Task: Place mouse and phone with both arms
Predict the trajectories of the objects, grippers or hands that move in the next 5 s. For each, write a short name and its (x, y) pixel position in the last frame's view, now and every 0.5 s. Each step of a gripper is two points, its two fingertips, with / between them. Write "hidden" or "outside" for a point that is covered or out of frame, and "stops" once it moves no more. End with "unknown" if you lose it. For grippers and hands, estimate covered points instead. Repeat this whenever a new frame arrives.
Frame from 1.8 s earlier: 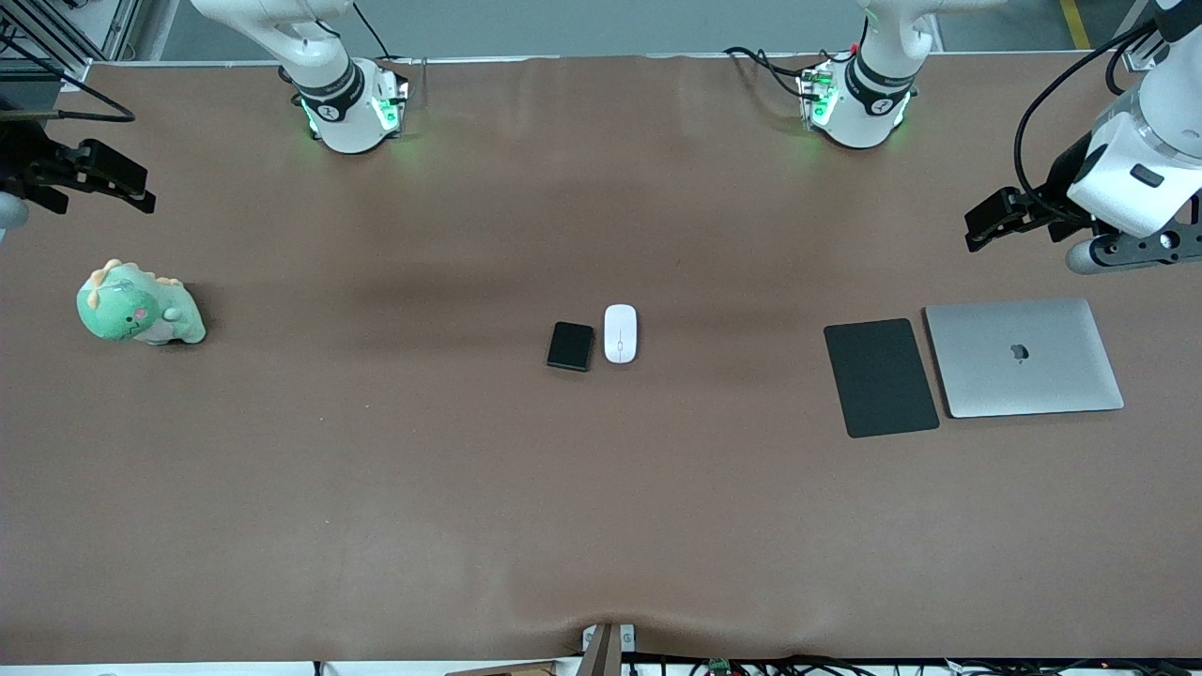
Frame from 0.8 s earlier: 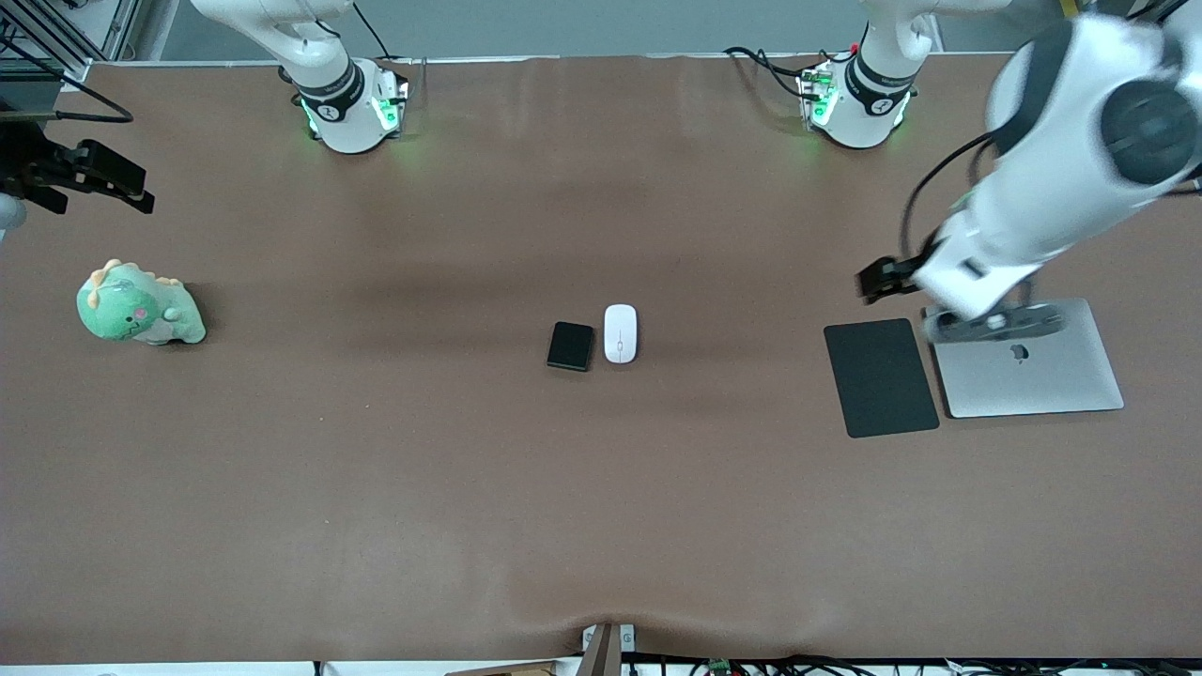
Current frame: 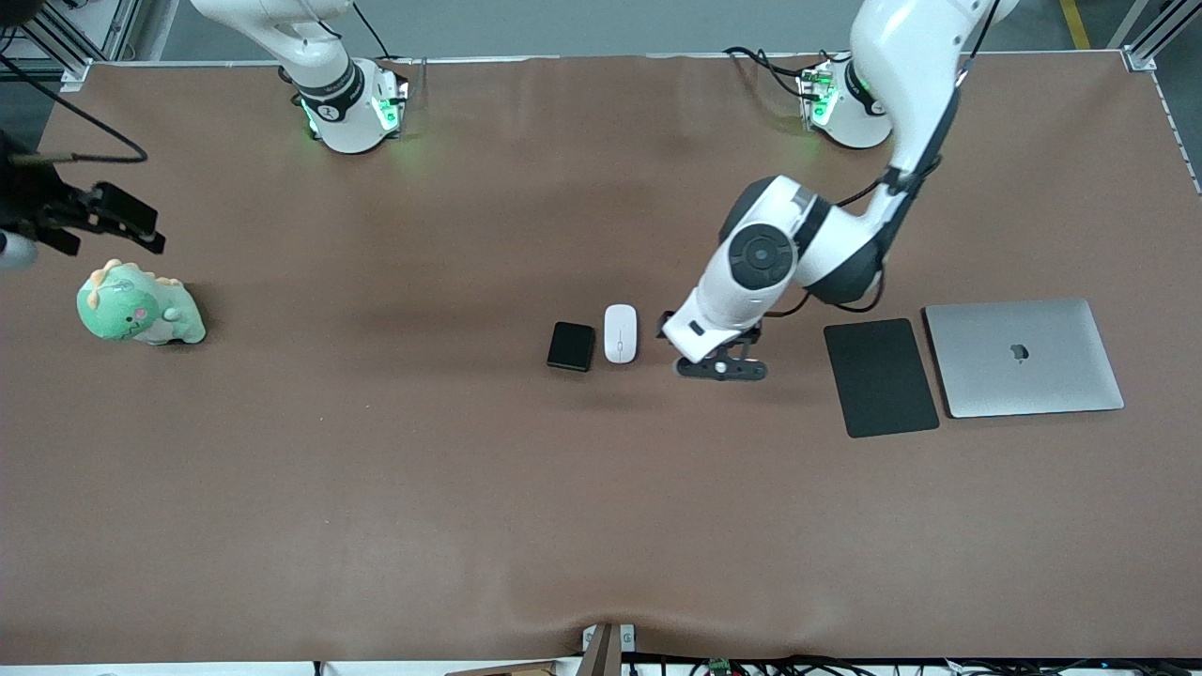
white computer mouse: (620, 332) hidden hidden hidden hidden hidden hidden (915, 373) (889, 367) (885, 374) (885, 381)
robot's left gripper: (675, 338)/(728, 341) (607, 336)/(656, 338) (597, 333)/(643, 334) (599, 332)/(640, 331) (605, 333)/(636, 333) (696, 362)/(731, 357) (882, 391)/(918, 383) (896, 377)/(929, 369) (871, 367)/(902, 363) (868, 375)/(899, 373) (867, 381)/(908, 380)
robot's right gripper: (82, 248)/(160, 246) (146, 302)/(215, 297) (157, 305)/(224, 300) (212, 331)/(275, 324) (269, 364)/(330, 354) (348, 363)/(403, 350) (413, 349)/(467, 350) (481, 361)/(533, 366) (537, 366)/(586, 367) (537, 363)/(585, 369) (544, 357)/(591, 363)

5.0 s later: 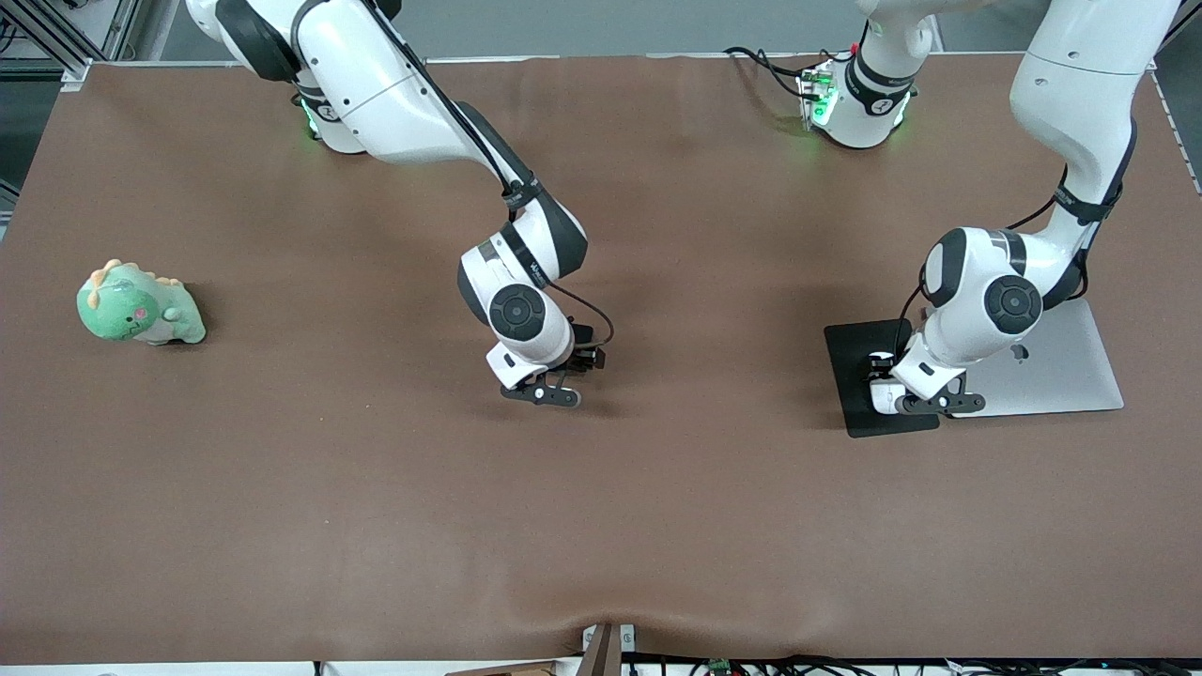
black folded phone: (569, 346) (569, 346) (487, 360) (405, 375) (320, 377) (264, 363) (250, 351) stops
robot's left gripper: (867, 381)/(907, 380) (904, 400)/(958, 397) (1003, 387)/(1073, 379) (1055, 308)/(1138, 298) (1035, 246)/(1122, 241) (1035, 230)/(1121, 226) (1029, 230)/(1113, 227) (1035, 228)/(1120, 225) (1039, 224)/(1125, 221) stops
robot's right gripper: (544, 357)/(591, 363) (546, 356)/(593, 361) (548, 361)/(587, 365) (451, 389)/(494, 399) (287, 394)/(330, 401) (226, 378)/(265, 383) (225, 367)/(262, 366) (227, 364)/(264, 363) (231, 372)/(276, 367) (193, 355)/(248, 351) (90, 278)/(157, 275)

